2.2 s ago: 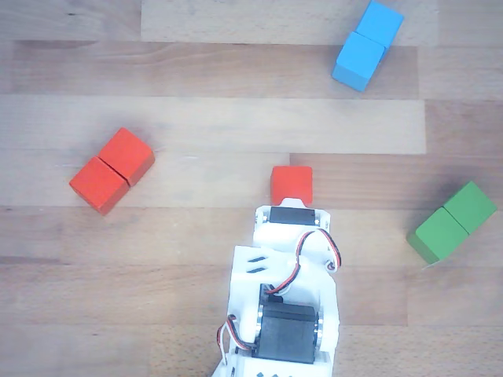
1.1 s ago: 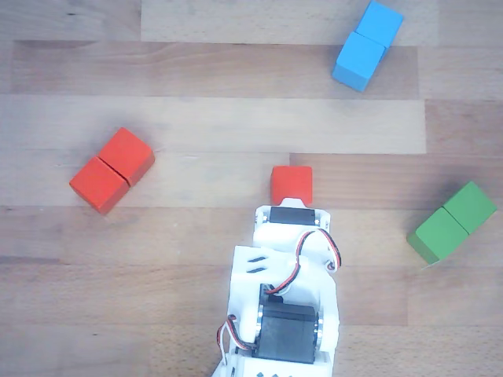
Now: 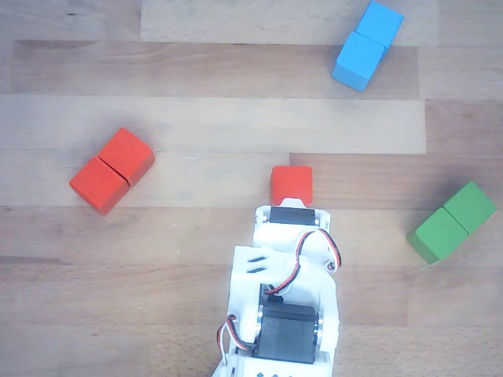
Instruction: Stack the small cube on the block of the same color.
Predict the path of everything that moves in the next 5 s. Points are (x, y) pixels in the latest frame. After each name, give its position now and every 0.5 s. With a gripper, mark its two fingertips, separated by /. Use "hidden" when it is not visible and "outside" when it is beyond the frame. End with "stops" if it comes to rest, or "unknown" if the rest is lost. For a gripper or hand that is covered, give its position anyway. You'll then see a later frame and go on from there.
white robot gripper: (289, 229)/(288, 237) (296, 202)/(296, 210) (297, 195)/(296, 205) (298, 189)/(297, 199) (299, 182)/(298, 193) (298, 173)/(296, 205) (297, 164)/(293, 209) (295, 163)/(291, 210) (298, 168)/(295, 210) (300, 172)/(298, 208) (289, 167)/(288, 200)

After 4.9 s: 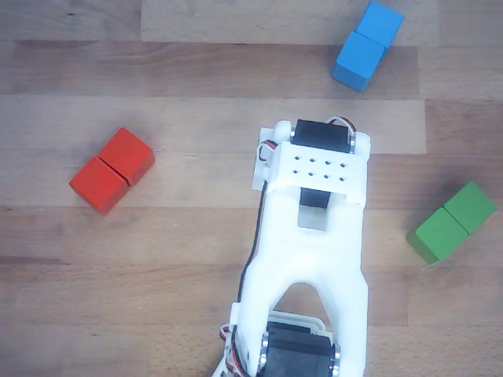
white robot gripper: (300, 174)/(298, 207) (243, 137)/(249, 173) (172, 117)/(189, 152) (108, 146)/(130, 175) (105, 140)/(123, 169) (113, 125)/(127, 156) (113, 116)/(129, 152) (110, 108)/(129, 152) (107, 100)/(130, 149) (168, 73)/(187, 128) (245, 47)/(258, 107)

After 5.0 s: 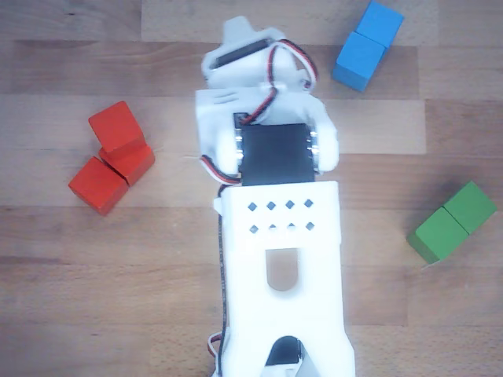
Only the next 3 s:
white robot gripper: (239, 43)/(254, 104) (299, 106)/(300, 154) (301, 172)/(299, 200) (296, 198)/(294, 227) (294, 204)/(292, 235) (292, 226)/(291, 237) (292, 227)/(291, 237)

